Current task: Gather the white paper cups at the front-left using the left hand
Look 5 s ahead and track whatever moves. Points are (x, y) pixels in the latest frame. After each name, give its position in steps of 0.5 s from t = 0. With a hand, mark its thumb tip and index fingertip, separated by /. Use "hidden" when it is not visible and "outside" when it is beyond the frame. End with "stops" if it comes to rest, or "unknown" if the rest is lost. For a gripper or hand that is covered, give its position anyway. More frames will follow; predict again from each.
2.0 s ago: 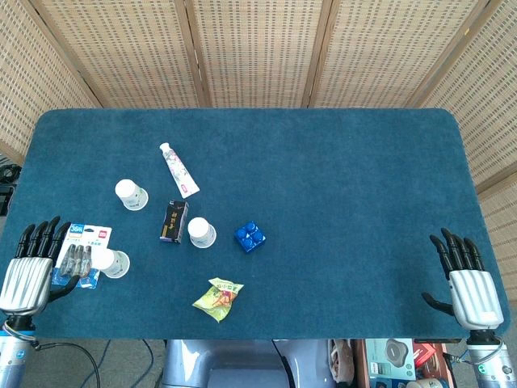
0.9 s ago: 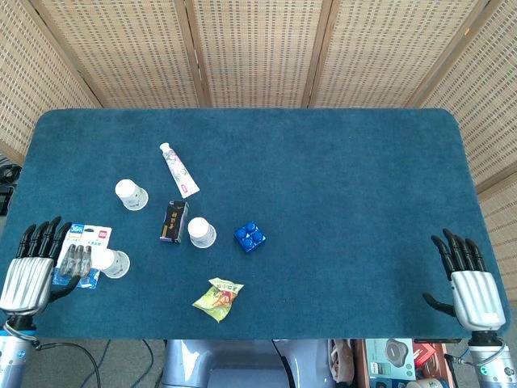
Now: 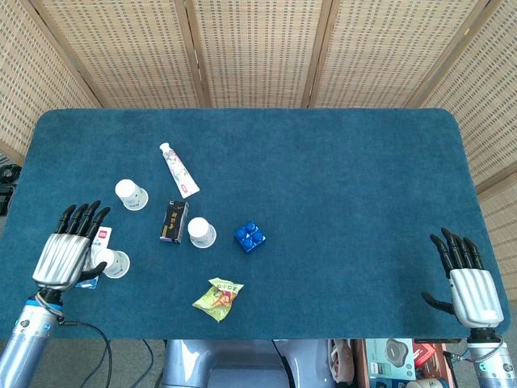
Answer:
white paper cup: (202, 233) (202, 233) (202, 233) (202, 233) (201, 234) (204, 234) (190, 247) (147, 266) (137, 271) stops
left hand: (106, 263)/(109, 208) (146, 247)/(162, 199) (179, 242)/(194, 202) (190, 241)/(204, 207) (192, 242)/(205, 211) (194, 243)/(207, 213) (173, 261)/(191, 226) (130, 280)/(146, 247) (121, 284)/(137, 252) (118, 284)/(134, 252) (121, 282)/(138, 241)

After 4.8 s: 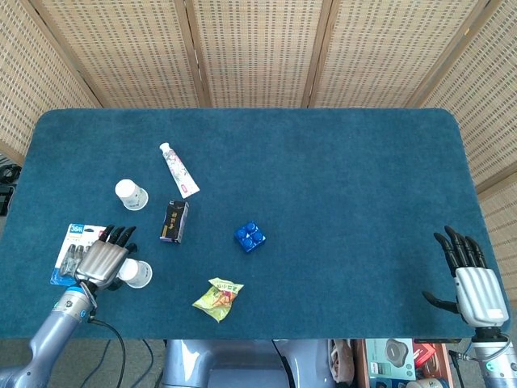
white paper cup: (132, 195) (132, 195) (132, 195) (132, 195) (132, 195) (132, 195) (132, 195) (133, 198) (126, 203) (127, 201) (120, 207)
left hand: (120, 284)/(136, 248) (124, 278)/(142, 229) (113, 243)/(126, 188) (111, 216)/(117, 164) (115, 212)/(118, 165) (119, 212)/(122, 170) (125, 210)/(127, 173) (131, 209)/(132, 182) (121, 213)/(124, 189) (120, 211)/(123, 188) (112, 218)/(117, 193)

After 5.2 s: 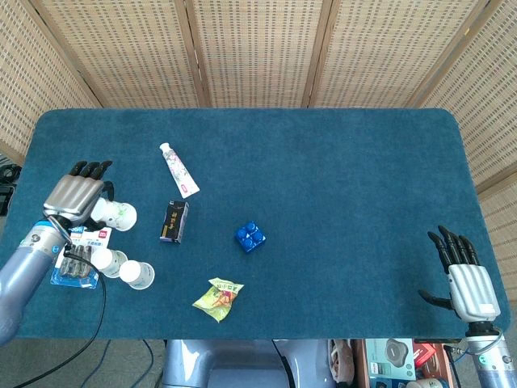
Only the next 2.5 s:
white paper cup: (113, 213) (99, 247) (101, 260) (111, 259) stops
left hand: (105, 224)/(111, 199) (86, 259)/(100, 232) (88, 270)/(105, 243) (99, 268)/(116, 242) (103, 265)/(129, 222) (110, 257)/(131, 202)

